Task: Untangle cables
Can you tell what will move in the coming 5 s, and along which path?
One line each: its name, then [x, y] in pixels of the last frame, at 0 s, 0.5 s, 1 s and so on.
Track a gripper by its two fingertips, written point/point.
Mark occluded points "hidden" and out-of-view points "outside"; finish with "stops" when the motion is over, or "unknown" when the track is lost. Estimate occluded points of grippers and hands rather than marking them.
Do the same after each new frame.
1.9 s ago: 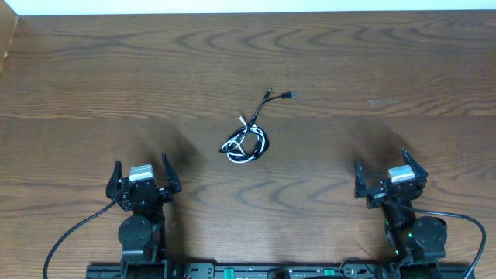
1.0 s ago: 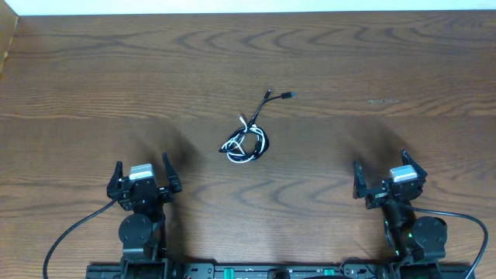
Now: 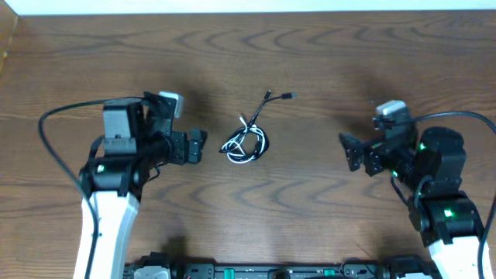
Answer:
black cable: [253, 134] [253, 134] [254, 134] [255, 134] [257, 134] [240, 121] [225, 100] [228, 94] [251, 98] [276, 109] [268, 68]
white cable: [244, 143] [244, 143] [244, 143] [246, 143] [248, 143] [231, 127] [219, 101] [225, 93] [245, 94] [272, 106] [267, 67]
robot's left gripper: [171, 129]/[207, 137] [201, 145]/[223, 154] [207, 142]/[221, 151] [219, 143]/[229, 150] [229, 139]/[235, 145] [229, 135]/[230, 136] [210, 78]/[211, 78] [216, 74]/[217, 74] [235, 80]/[235, 80] [207, 84]/[222, 79] [225, 84]/[242, 85]
robot's right gripper: [337, 134]/[374, 116] [328, 137]/[360, 117] [331, 135]/[362, 117] [329, 135]/[360, 119] [329, 135]/[359, 119] [329, 126]/[361, 110] [298, 101]/[320, 90] [242, 103]/[263, 86] [247, 86]/[263, 84] [283, 104]/[286, 104] [282, 72]/[285, 73]

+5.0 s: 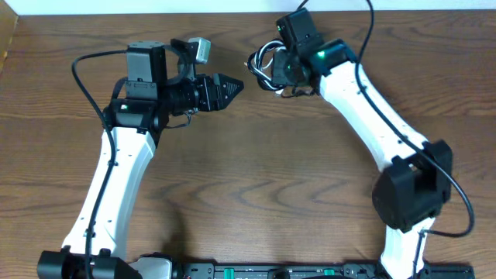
black cable: [268, 68] [268, 71] [268, 72] [266, 76] [258, 79] [249, 79] [274, 77] [293, 75] [287, 76] [272, 80] [272, 82]
white cable: [267, 67] [267, 68] [266, 68] [263, 73] [255, 77] [247, 78] [273, 76] [291, 73] [284, 74] [269, 80] [267, 81]
robot's left gripper: [225, 84]/[242, 85] [231, 78]/[246, 72] [240, 71]/[251, 65] [241, 74]/[251, 68] [236, 79]/[244, 73] [234, 78]/[238, 76] [237, 80]/[238, 79] [216, 72]/[217, 71] [243, 80]/[256, 75] [253, 82]/[259, 80] [253, 83]/[253, 82]
robot's right gripper: [282, 72]/[285, 73] [278, 77]/[282, 78] [278, 76]/[281, 76] [275, 78]/[278, 79] [263, 83]/[266, 83] [253, 86]/[256, 86] [260, 90]/[263, 91] [326, 83]/[329, 83] [287, 85]/[289, 85] [274, 88]/[277, 89] [274, 89]/[277, 89]

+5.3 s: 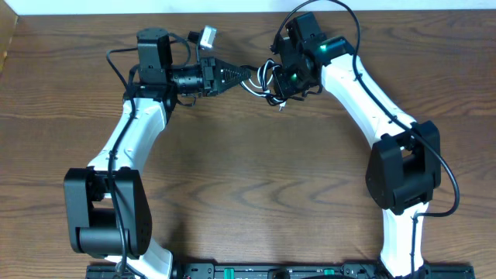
black cable: [271, 83] [252, 95] [233, 106] [224, 150] [224, 150] [226, 151] [235, 150] [242, 137] [255, 108] [258, 105] [260, 107]
white cable: [265, 82] [246, 100] [226, 118] [226, 146] [226, 146] [229, 149] [238, 149] [243, 133] [256, 102] stops
robot's left gripper: [248, 73]/[248, 73] [248, 71]/[249, 71] [246, 71]/[246, 71] [240, 68]/[240, 68] [190, 91]/[193, 89] [188, 94]/[193, 92] [188, 95]/[193, 93] [187, 93]/[191, 92] [203, 89]/[209, 90] [198, 90]/[207, 91] [197, 90]/[206, 91]
robot's right gripper: [278, 89]/[282, 87] [302, 77]/[311, 77] [302, 73]/[311, 74] [284, 77]/[296, 77] [247, 90]/[267, 80] [239, 135]/[248, 113] [247, 146]/[254, 127] [256, 116]/[256, 116] [245, 85]/[245, 85] [259, 98]/[270, 94] [271, 106]/[282, 105]

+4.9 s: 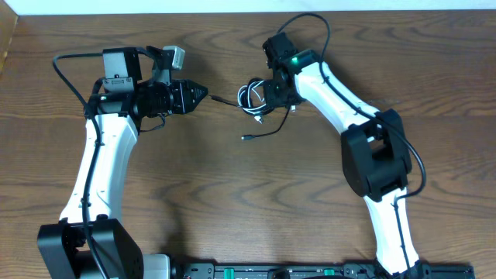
black cable: [259, 104] [264, 116] [269, 127] [273, 124] [276, 122] [275, 121] [265, 113] [243, 92] [232, 88] [226, 77] [236, 125]
white cable: [255, 100] [259, 112] [263, 123] [268, 123] [271, 121] [270, 122] [262, 115] [245, 95] [233, 90] [230, 80] [236, 115]
robot's left gripper: [198, 90]/[206, 91] [197, 90]/[206, 91] [197, 91]/[206, 92] [197, 91]/[206, 92] [197, 91]/[206, 92] [197, 91]/[206, 92] [197, 92]/[206, 92] [198, 92]/[207, 92] [202, 90]/[211, 90] [203, 87]/[211, 88] [207, 80]/[208, 80]
robot's right gripper: [271, 102]/[283, 101] [270, 106]/[282, 104] [284, 119]/[284, 119] [275, 97]/[275, 97] [274, 100]/[288, 96] [278, 116]/[288, 113] [271, 112]/[271, 112] [253, 85]/[253, 85] [240, 78]/[240, 78] [225, 64]/[225, 64] [224, 67]/[224, 67]

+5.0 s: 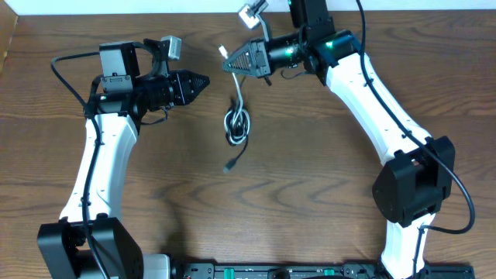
black cable: [236, 129] [223, 124] [223, 124] [226, 123] [230, 121] [235, 121] [235, 121] [228, 130] [236, 131] [232, 116] [236, 107]
white cable: [236, 117] [221, 129] [221, 129] [222, 126] [227, 123] [233, 123] [233, 123] [228, 132] [239, 137] [235, 128] [239, 118]
robot's left gripper: [207, 80]/[208, 80] [198, 87]/[199, 87] [182, 92]/[183, 92] [182, 93]/[183, 93] [182, 95]/[184, 95] [189, 102]/[196, 102] [187, 103]/[196, 102] [186, 102]/[195, 101] [186, 102]/[195, 101] [188, 101]/[200, 100] [185, 93]/[200, 94]
robot's right gripper: [226, 68]/[226, 68] [238, 83]/[254, 79] [226, 142]/[232, 130] [234, 144]/[237, 132] [239, 137]/[239, 137] [232, 114]/[232, 114] [243, 112]/[251, 104] [242, 123]/[250, 112] [256, 125]/[256, 125] [231, 104]/[231, 104] [239, 100]/[249, 88]

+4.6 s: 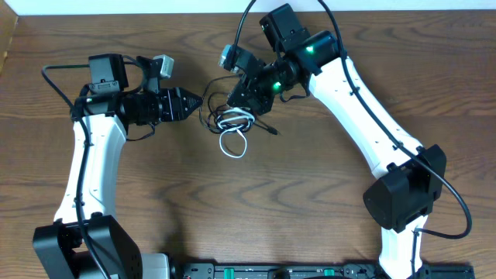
black cable: [231, 114] [237, 106] [243, 100] [243, 100] [241, 100] [229, 96] [232, 86] [221, 91] [195, 96] [200, 92] [196, 93]
white cable: [234, 127] [239, 116] [244, 107] [244, 107] [241, 106] [227, 91] [233, 75] [225, 78] [197, 84] [200, 76] [202, 76]
robot's left gripper: [189, 101]/[201, 100] [186, 91]/[201, 92] [204, 104]/[225, 111] [222, 96]/[239, 105] [224, 104]/[230, 107] [212, 80]/[214, 80] [219, 67]/[220, 67] [211, 63]/[211, 62] [208, 55]/[208, 54] [198, 47]/[198, 47] [190, 45]/[190, 44]
robot's right gripper: [230, 104]/[230, 104] [243, 97]/[254, 84] [258, 92]/[270, 81] [259, 92]/[270, 82] [259, 92]/[270, 82] [255, 89]/[269, 77] [243, 78]/[260, 70] [283, 80]/[301, 79] [271, 79]/[289, 74] [241, 88]/[251, 79] [204, 90]/[214, 79]

